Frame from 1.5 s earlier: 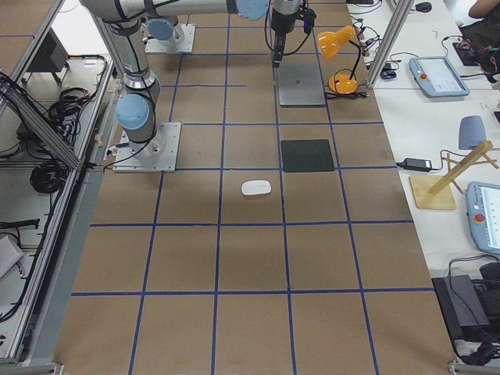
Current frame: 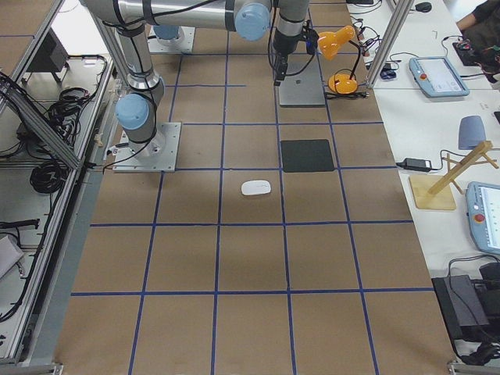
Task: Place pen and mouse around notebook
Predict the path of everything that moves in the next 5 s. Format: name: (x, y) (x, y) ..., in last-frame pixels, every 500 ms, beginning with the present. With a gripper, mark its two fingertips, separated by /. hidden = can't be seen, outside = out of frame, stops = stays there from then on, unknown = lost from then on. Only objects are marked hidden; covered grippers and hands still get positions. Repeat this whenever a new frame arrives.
white computer mouse: (256, 187) (256, 187) (256, 187) (256, 187) (256, 187) (256, 187) (257, 187) (264, 181) (282, 164) (300, 147) (304, 149)
pink pen: hidden hidden (250, 14) (250, 14) (250, 14) (250, 14) (251, 12) (253, 16) (257, 27) (261, 37) (255, 58)
left gripper: outside outside (254, 16)/(254, 12) (254, 15)/(254, 12) (254, 15)/(254, 12) (254, 15)/(254, 12) (255, 14)/(255, 11) (257, 17)/(256, 15) (261, 27)/(259, 25) (265, 36)/(262, 34) (258, 56)/(254, 55)
right gripper: (277, 86)/(277, 81) (274, 131)/(274, 126) (272, 177)/(272, 170) (269, 190)/(269, 182) (265, 196)/(265, 186) (264, 200)/(264, 188) (264, 198)/(264, 188) (272, 190)/(272, 181) (290, 172)/(290, 163) (308, 154)/(307, 146) (312, 156)/(311, 147)

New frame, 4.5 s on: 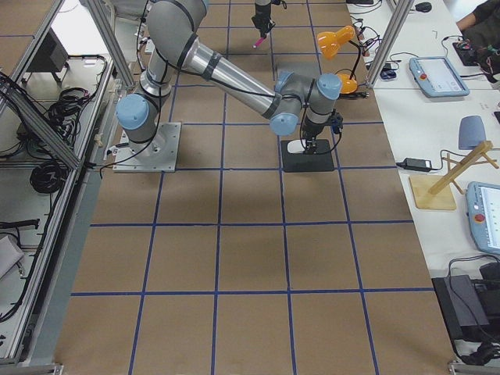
pink pen: (262, 38) (255, 59) hidden hidden hidden hidden (248, 85) stops
left gripper: (266, 37)/(262, 35) (258, 57)/(253, 56) (252, 72)/(247, 71) (250, 78)/(246, 77) (251, 81)/(247, 80) (252, 82)/(247, 81) (253, 81)/(246, 80) outside outside outside outside
right gripper: (309, 153)/(309, 145) (312, 156)/(311, 147) (312, 158)/(311, 149) (312, 155)/(311, 145) (314, 146)/(313, 138) (305, 123)/(305, 116) (289, 90)/(289, 85) (281, 78)/(281, 73) (277, 76)/(277, 71) stops

